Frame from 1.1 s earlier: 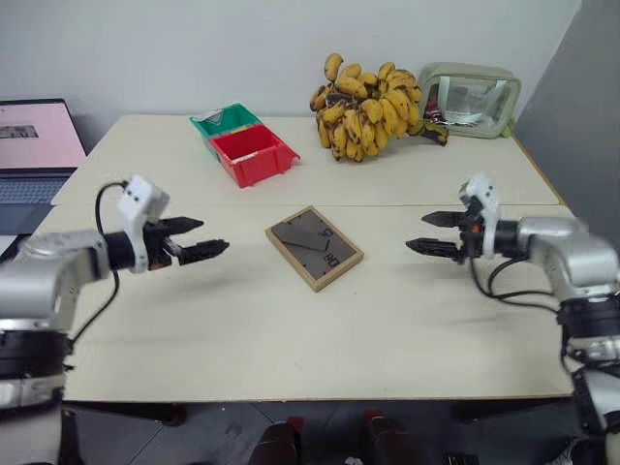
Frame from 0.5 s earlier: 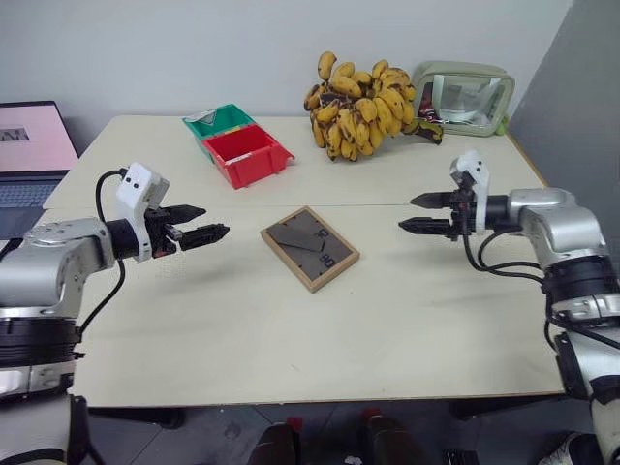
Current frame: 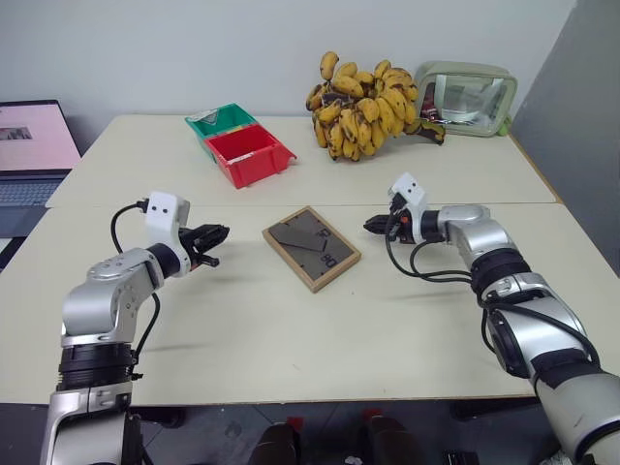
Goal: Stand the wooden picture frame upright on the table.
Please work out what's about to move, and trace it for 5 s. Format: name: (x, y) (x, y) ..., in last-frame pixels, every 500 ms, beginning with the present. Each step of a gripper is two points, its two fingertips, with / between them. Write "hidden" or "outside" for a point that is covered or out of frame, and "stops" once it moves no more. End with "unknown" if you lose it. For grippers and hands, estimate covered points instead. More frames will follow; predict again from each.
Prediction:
wooden picture frame: (312, 249) (316, 257) (320, 267) (321, 276) (336, 281) (352, 286) (364, 290) (356, 288) (347, 287) (336, 283) (337, 274)
left gripper: (227, 228)/(230, 231) (253, 251)/(255, 254) (275, 273)/(277, 276) (283, 291)/(285, 294) (299, 288)/(301, 290) (315, 284)/(317, 287) (328, 282)/(330, 285) (328, 291)/(332, 292) (328, 301)/(334, 298) (332, 307)/(339, 303) (332, 298)/(339, 295)
right gripper: (365, 224)/(363, 227) (364, 240)/(363, 243) (371, 255)/(370, 258) (377, 267)/(376, 270) (384, 274)/(383, 277) (392, 280)/(391, 283) (397, 284)/(396, 287) (389, 288)/(388, 291) (380, 292)/(379, 295) (371, 294)/(370, 297) (379, 286)/(377, 290)

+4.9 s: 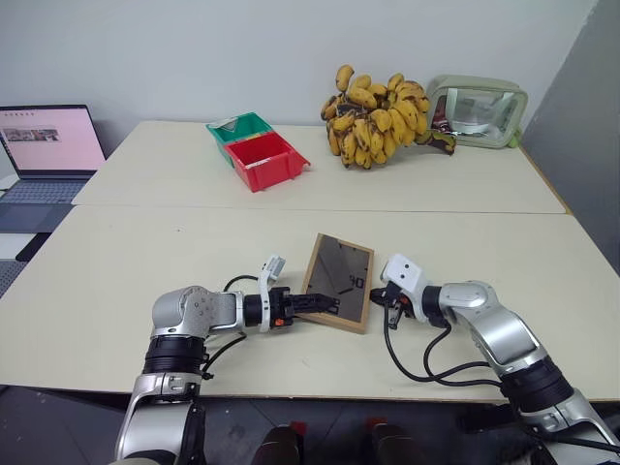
wooden picture frame: (336, 282) (340, 242) (331, 187) (328, 184) (328, 194) (335, 203) (342, 212) (345, 198) (333, 195) (333, 214) (341, 212)
left gripper: (332, 306)/(339, 303) (332, 267)/(337, 263) (325, 225)/(329, 220) (321, 222)/(325, 217) (320, 230)/(324, 225) (326, 237)/(330, 231) (331, 243)/(335, 236) (276, 230)/(283, 216) (264, 229)/(281, 233) (257, 231)/(292, 251) (258, 232)/(292, 252)
right gripper: (371, 294)/(370, 296) (411, 256)/(406, 264) (348, 163)/(336, 181) (350, 173)/(345, 191) (372, 180)/(371, 197) (365, 178)/(366, 197) (357, 175)/(362, 197) (368, 172)/(368, 191) (347, 204)/(341, 214) (341, 241)/(334, 251) (349, 244)/(341, 257)

